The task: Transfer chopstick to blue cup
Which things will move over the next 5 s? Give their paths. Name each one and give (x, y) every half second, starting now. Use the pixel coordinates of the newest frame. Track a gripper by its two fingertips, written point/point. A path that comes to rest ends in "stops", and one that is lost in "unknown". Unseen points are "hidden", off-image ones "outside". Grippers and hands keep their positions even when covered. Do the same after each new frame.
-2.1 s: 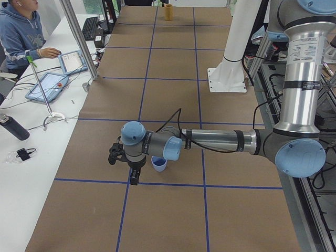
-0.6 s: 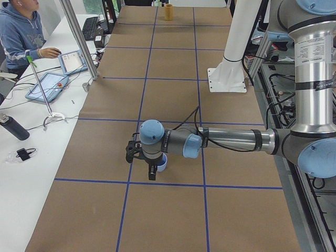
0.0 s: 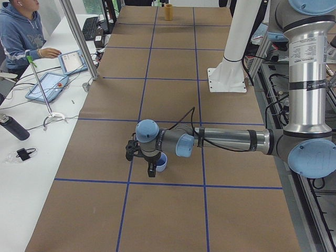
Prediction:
blue cup: (159, 163) (159, 163) (159, 163) (159, 163) (159, 162) (156, 132) (152, 103) (152, 92) (152, 81) (152, 72) (152, 72)
left gripper: (151, 177)/(152, 171) (153, 176)/(154, 170) (153, 176)/(154, 169) (153, 175)/(155, 168) (153, 173)/(155, 166) (150, 140)/(152, 134) (148, 107)/(150, 103) (149, 94)/(151, 91) (151, 82)/(152, 79) (153, 72)/(153, 69) (154, 71)/(154, 68)

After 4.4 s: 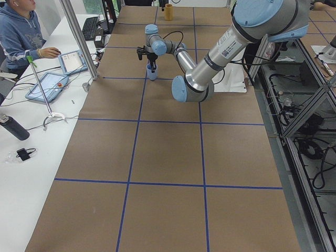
left gripper: (153, 72)/(153, 69) (153, 71)/(154, 68) (154, 70)/(155, 67) (155, 69)/(155, 66) (152, 75)/(153, 72) (149, 82)/(149, 79) (146, 87)/(147, 84) (146, 88)/(147, 84) (146, 88)/(147, 85) (146, 88)/(147, 85) (146, 91)/(147, 88)
right gripper: (163, 11)/(163, 9) (163, 11)/(163, 9) (163, 11)/(163, 9) (163, 11)/(163, 9) (164, 8)/(165, 7) (165, 5)/(166, 4) stops

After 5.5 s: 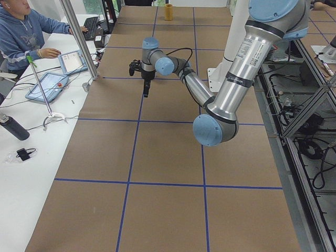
pink chopstick: hidden hidden hidden (143, 27) (145, 37) (147, 48) (147, 55) (147, 61) stops
left gripper: (145, 97)/(146, 94) (141, 113)/(142, 110) (136, 129)/(138, 126) (132, 146)/(134, 142) (131, 153)/(133, 150) (129, 160)/(131, 156) (129, 160)/(131, 156) (129, 159)/(131, 155) (129, 158)/(131, 154) (129, 157)/(131, 154) (128, 161)/(130, 158)
right gripper: (166, 3)/(167, 2) (156, 6)/(158, 5) (147, 10)/(148, 8) (137, 13)/(138, 12) (138, 23)/(140, 22) (141, 34)/(142, 32) (141, 37)/(143, 35) (140, 39)/(143, 36) (143, 29)/(145, 26) (146, 17)/(147, 16) (156, 9)/(157, 7)

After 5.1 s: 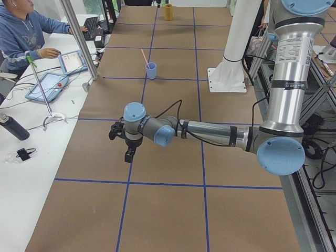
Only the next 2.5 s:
left gripper: (128, 162)/(130, 159) (128, 169)/(130, 165) (129, 176)/(131, 172) (131, 180)/(132, 175) (134, 182)/(135, 178) (135, 183)/(136, 179)

